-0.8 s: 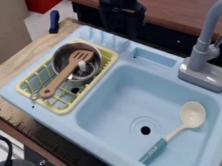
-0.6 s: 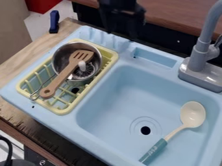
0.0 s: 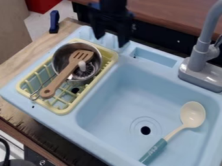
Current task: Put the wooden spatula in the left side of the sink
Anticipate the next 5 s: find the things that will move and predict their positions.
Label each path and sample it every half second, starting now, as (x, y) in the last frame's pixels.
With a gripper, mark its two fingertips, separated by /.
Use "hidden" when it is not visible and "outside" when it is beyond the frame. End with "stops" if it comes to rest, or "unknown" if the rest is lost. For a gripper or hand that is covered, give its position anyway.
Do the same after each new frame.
wooden slotted spatula: (68, 72) (68, 72) (68, 72) (68, 72) (68, 72) (68, 72) (69, 73) (68, 74) (71, 69) (75, 61) (86, 62)
black robot gripper: (98, 38)/(121, 47) (68, 36)/(93, 44) (45, 55)/(71, 63) (35, 75)/(64, 82) (39, 83)/(68, 92) (44, 88)/(72, 99) (47, 87)/(70, 97) (51, 84)/(64, 89) (55, 77)/(66, 81) (58, 69)/(70, 73) (68, 70)/(80, 75)

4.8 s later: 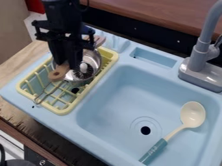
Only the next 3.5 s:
wooden slotted spatula: (78, 56) (98, 70) (118, 83) (125, 93) (124, 101) (123, 108) (122, 110) (121, 112)
black robot gripper: (60, 64)/(73, 69) (79, 79)/(91, 85) (99, 94)/(109, 101) (106, 105)/(116, 112) (106, 114)/(116, 121) (105, 119)/(116, 126) (100, 110)/(118, 120) (96, 101)/(120, 114)

